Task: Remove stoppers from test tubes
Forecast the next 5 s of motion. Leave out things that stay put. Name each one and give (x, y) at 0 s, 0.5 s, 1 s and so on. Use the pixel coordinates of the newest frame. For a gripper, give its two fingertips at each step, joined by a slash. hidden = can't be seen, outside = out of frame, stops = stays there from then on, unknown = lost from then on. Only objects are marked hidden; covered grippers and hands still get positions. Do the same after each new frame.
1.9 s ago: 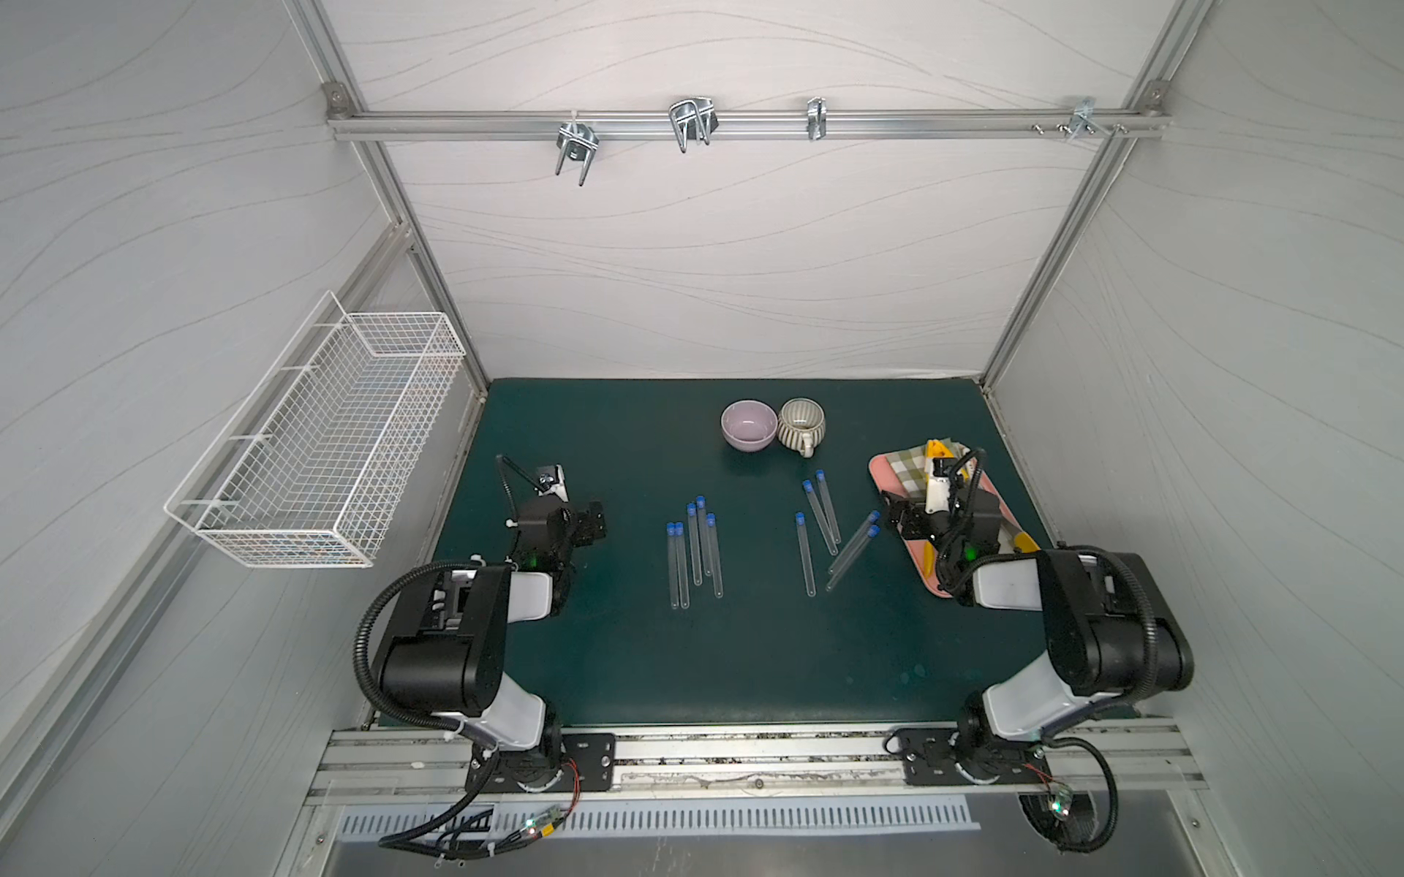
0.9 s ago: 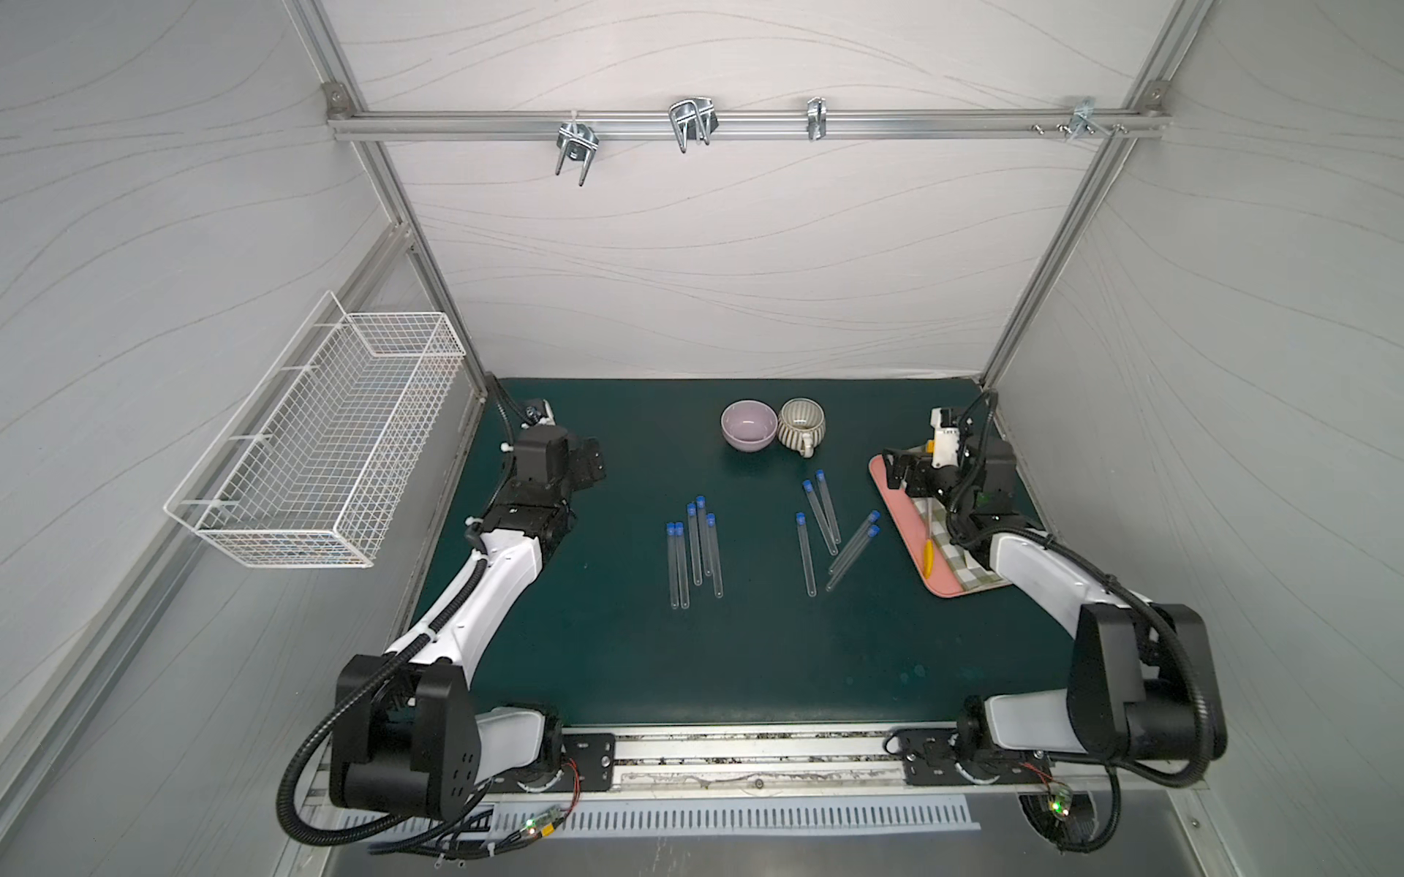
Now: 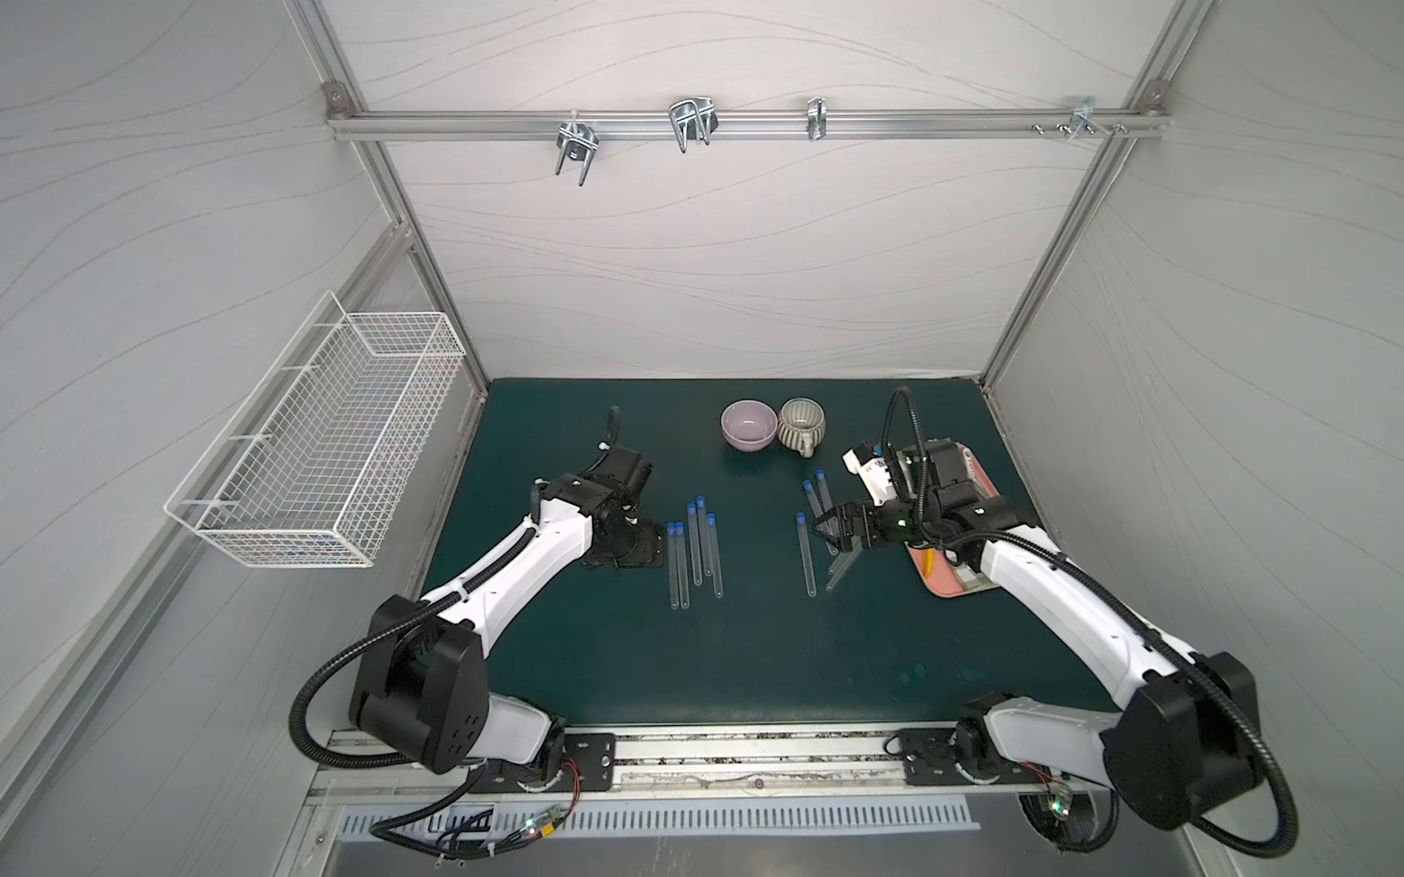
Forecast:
clear test tube: (671, 570) (671, 570) (671, 570) (669, 570) (668, 570) (665, 570) (676, 554) (695, 538) (705, 559) (715, 581) (720, 590)
blue stopper: (669, 528) hidden hidden hidden hidden hidden hidden (719, 492) (734, 516) (749, 541) (756, 550)
left gripper: (663, 533)/(660, 561) (675, 544)/(665, 567) (687, 555)/(669, 572) (683, 566)/(662, 570) (678, 566)/(659, 567) (671, 563)/(657, 563) (680, 556)/(667, 554) (697, 548)/(684, 544) (708, 568)/(696, 561) (719, 587)/(708, 578) (724, 594)/(713, 585)
right gripper: (814, 522)/(829, 548) (812, 522)/(828, 548) (810, 522)/(827, 548) (815, 518)/(831, 544) (818, 516)/(834, 540) (823, 515)/(837, 537) (825, 516)/(837, 535) (821, 519)/(832, 534) (795, 527)/(804, 541) (769, 536)/(777, 548) (756, 542)/(762, 552)

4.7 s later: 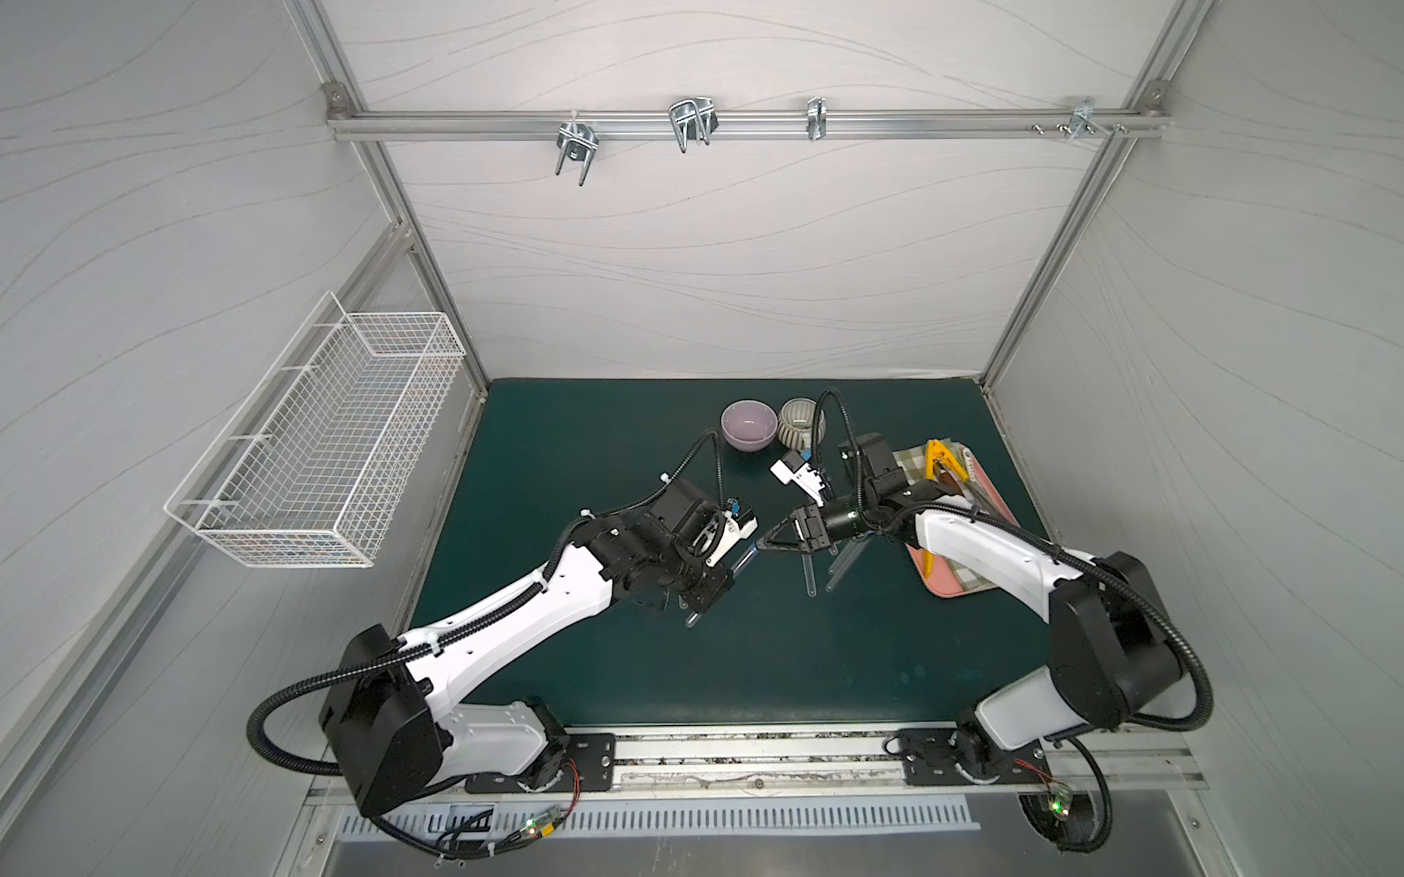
clear test tube: (720, 590) (720, 590) (722, 590) (722, 589) (725, 584) (735, 574) (737, 572) (698, 568) (644, 540) (613, 526) (615, 532)
blue stopper: (755, 550) (757, 550) (759, 550) (759, 550) (763, 545) (774, 535) (785, 528) (792, 522) (791, 530) (792, 544) (797, 567)
left gripper: (724, 594)/(713, 585) (724, 594)/(713, 585) (726, 594)/(715, 585) (726, 594)/(715, 585) (729, 589)/(718, 580) (737, 581)/(726, 572) (739, 579)/(728, 570) (704, 572)/(691, 566) (651, 541)/(638, 538) (620, 521)/(606, 521) (624, 521)/(608, 521)
right gripper: (759, 539)/(766, 550) (755, 544)/(759, 553) (757, 546)/(761, 555) (757, 545)/(762, 554) (761, 540)/(765, 549) (772, 531)/(777, 539) (781, 524)/(785, 533) (788, 517)/(792, 526) (788, 526)/(792, 534) (789, 540)/(794, 548) (794, 562)/(799, 571)

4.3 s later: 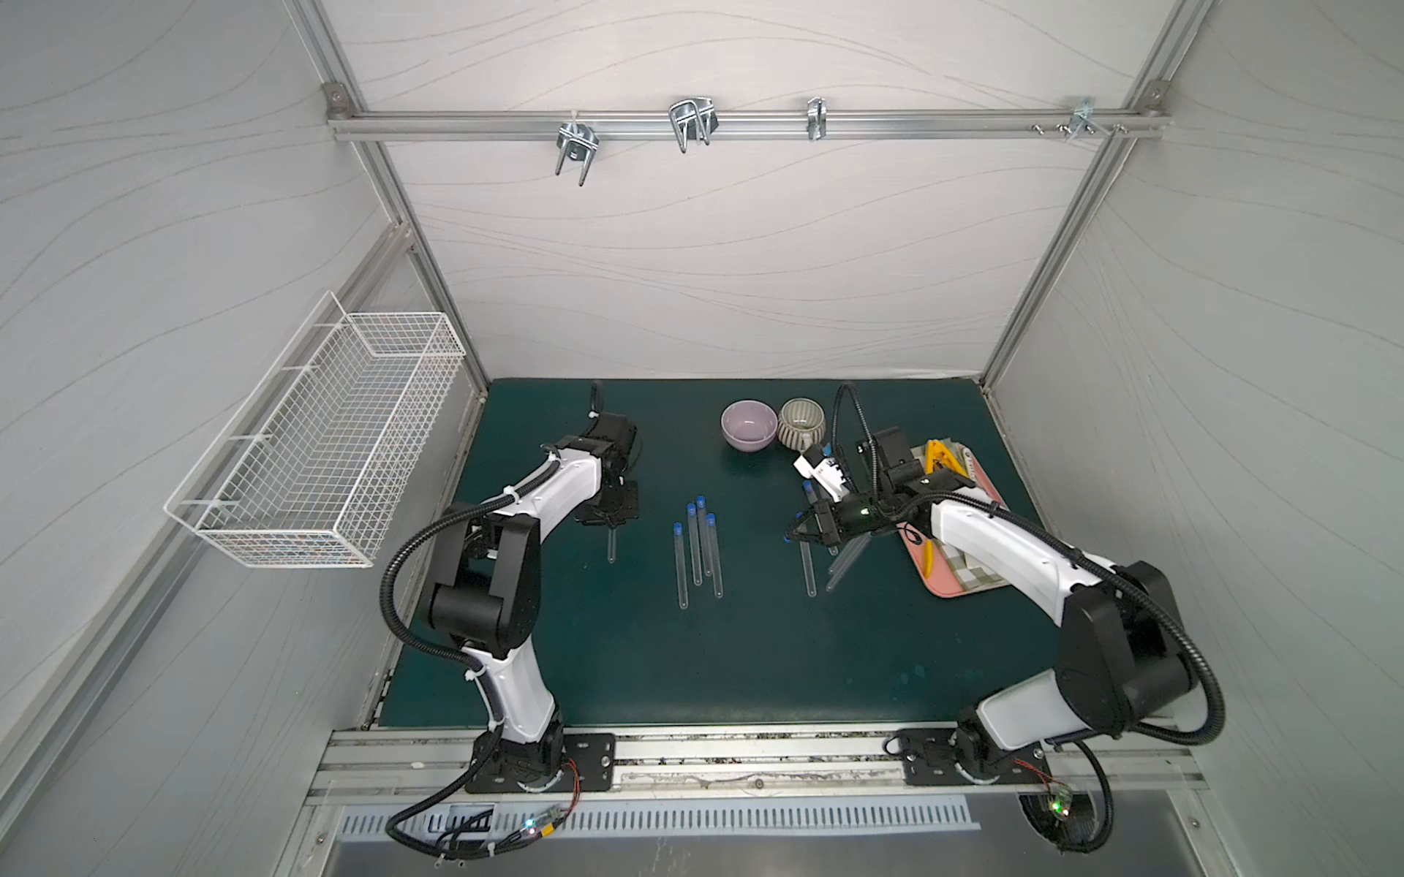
blue stopper: (790, 535) (795, 558) (801, 580) (802, 600) (786, 607) (771, 614) (759, 617) (735, 622) (727, 628) stops
left gripper: (619, 522)/(606, 522) (623, 521)/(607, 521) (626, 520)/(609, 520) (631, 522)/(611, 523) (641, 536)/(619, 537) (651, 550)/(627, 552) (661, 559)/(637, 561) (673, 559)/(651, 561) (690, 557)/(666, 560) stops
right gripper: (788, 531)/(792, 539) (792, 553)/(797, 562) (797, 576)/(801, 585) (798, 596)/(802, 604) (783, 602)/(787, 611) (768, 609)/(773, 618) (761, 605)/(771, 616) (759, 594)/(778, 605) (768, 583)/(788, 594) (781, 572)/(800, 583) (789, 565)/(809, 577)

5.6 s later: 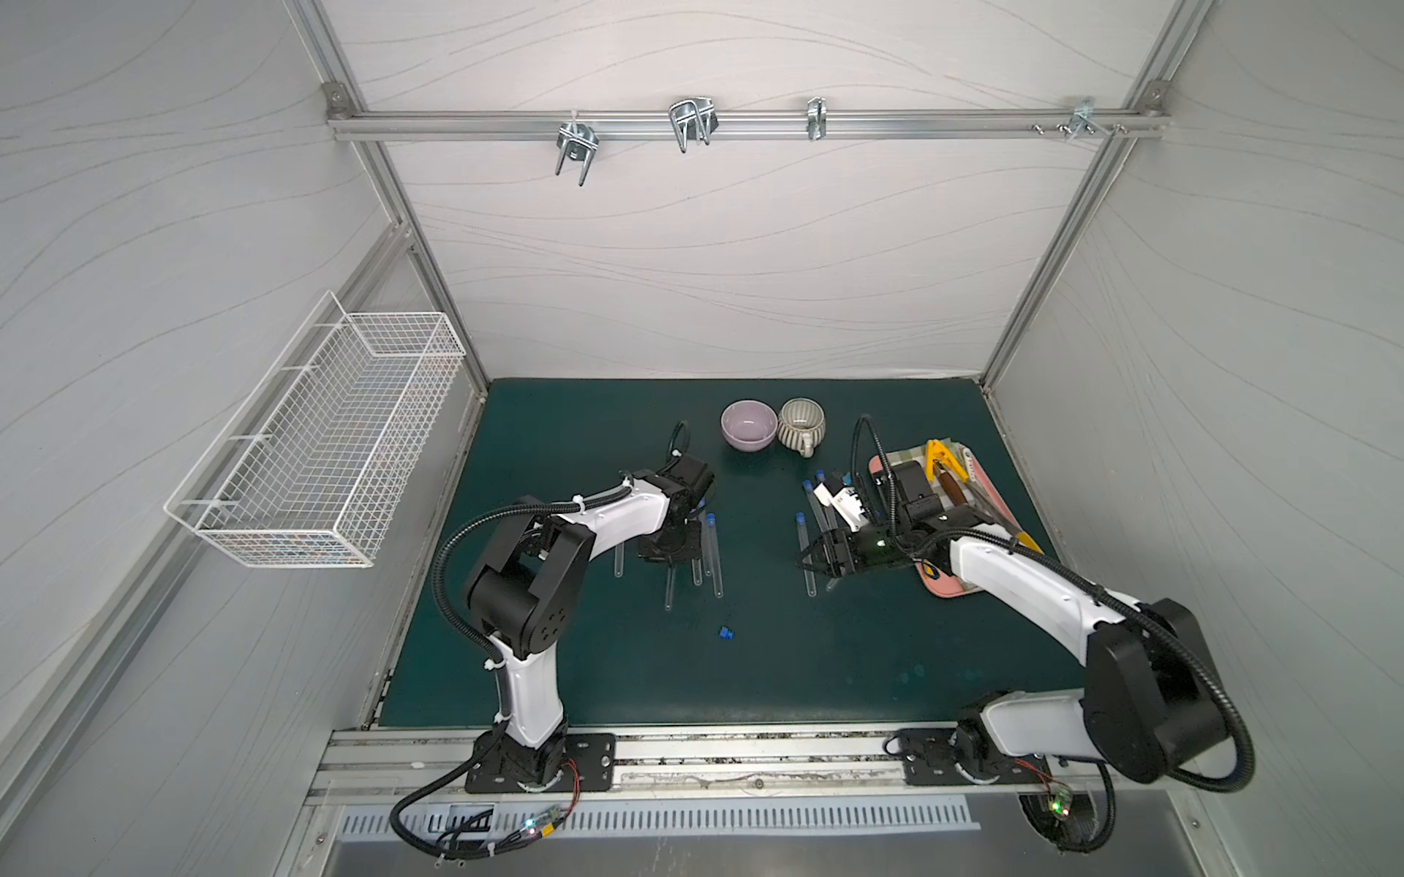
clear test tube: (671, 570) (665, 572) (704, 570) (722, 596) stops
blue stopper: hidden hidden (739, 526) (763, 561) stops
left gripper: (680, 559)/(667, 559) (673, 559)/(660, 559) (711, 572)/(700, 563) (731, 599)/(720, 588) stops
right gripper: (798, 559)/(816, 572) (798, 559)/(816, 572) (794, 537)/(810, 550) (772, 553)/(785, 563) (763, 555)/(770, 566) stops

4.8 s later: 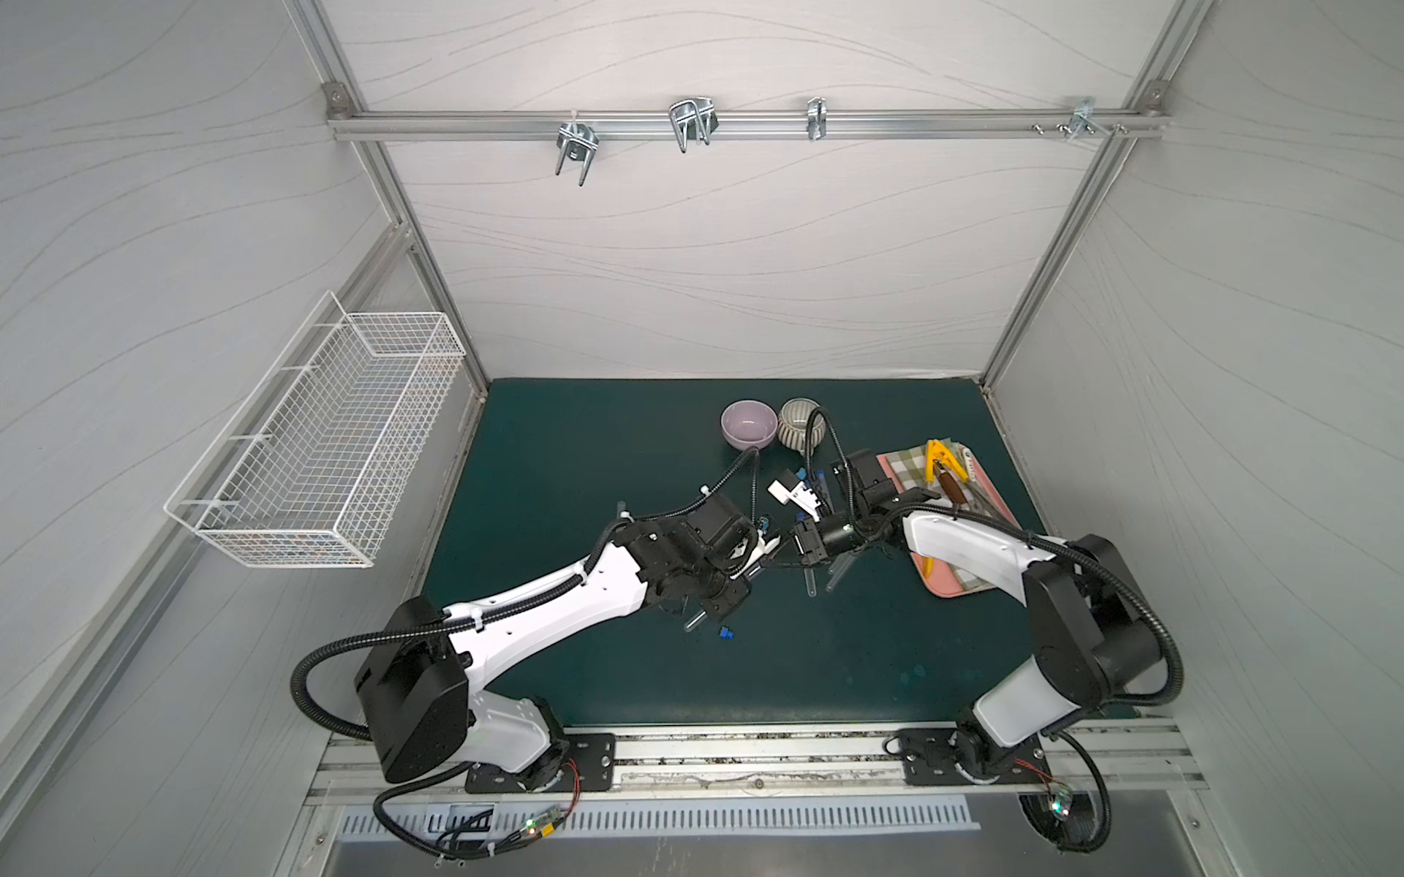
clear test tube: (722, 596) (722, 596) (724, 596) (729, 594) (733, 592) (736, 589) (739, 583) (710, 569) (680, 555) (656, 544) (654, 546)
blue stopper: (766, 561) (766, 561) (768, 560) (773, 558) (777, 556) (780, 554) (785, 548) (778, 568) (770, 587) (763, 605) (758, 613)
left gripper: (731, 599)/(720, 588) (731, 599)/(720, 588) (732, 598)/(722, 587) (736, 597)/(727, 586) (740, 596)/(731, 585) (742, 593)/(733, 582) (746, 588)/(737, 577) (717, 571)/(707, 563) (688, 555)/(676, 550) (664, 541)/(651, 539) (663, 540)/(649, 538)
right gripper: (763, 557)/(768, 566) (763, 557)/(768, 566) (765, 556)/(770, 565) (770, 554)/(775, 563) (775, 552)/(779, 561) (778, 549)/(782, 558) (783, 544)/(788, 553) (775, 563)/(780, 572) (768, 583)/(772, 592) (760, 600)/(765, 609) (756, 609)/(761, 617)

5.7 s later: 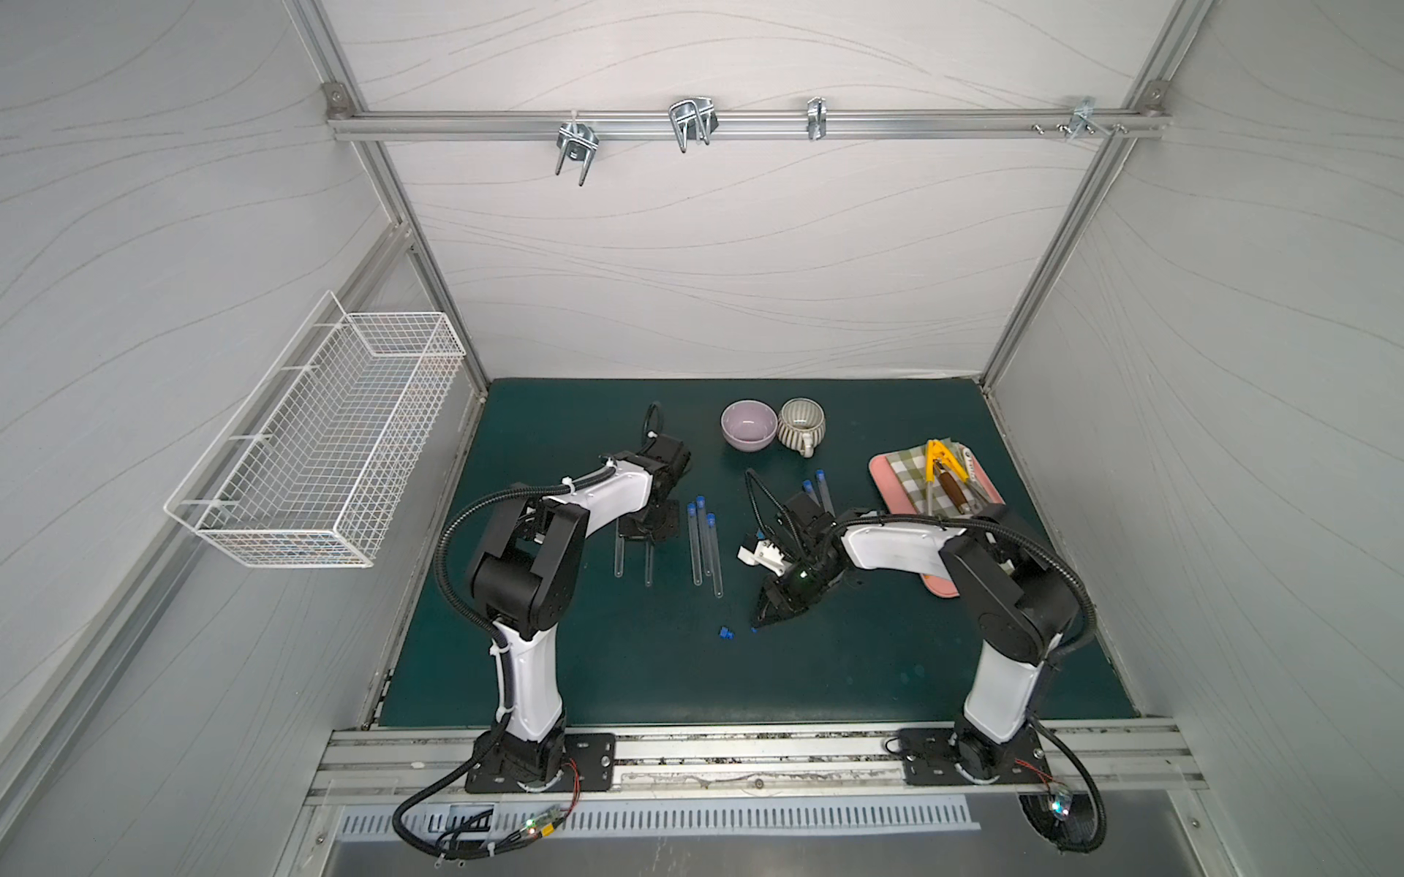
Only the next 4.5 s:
clear test tube with blue stopper: (695, 546) (695, 546) (695, 546) (695, 546) (695, 546) (694, 546) (690, 546) (689, 541) (687, 531) (716, 567)
left gripper: (660, 537)/(645, 537) (668, 526)/(647, 526) (690, 529)/(666, 529) (702, 539)/(678, 539) (705, 542)/(683, 542) (704, 542)/(684, 542) (697, 544)/(683, 544) (695, 539)/(682, 539) (694, 532)/(681, 531) (721, 571)/(710, 563)
right gripper: (750, 620)/(755, 629) (750, 613)/(762, 622) (754, 592)/(772, 599) (763, 582)/(783, 591) (771, 576)/(790, 585) (776, 571)/(796, 580) (782, 569)/(801, 577) (787, 564)/(805, 574) (793, 557)/(810, 568) (789, 546)/(805, 559)

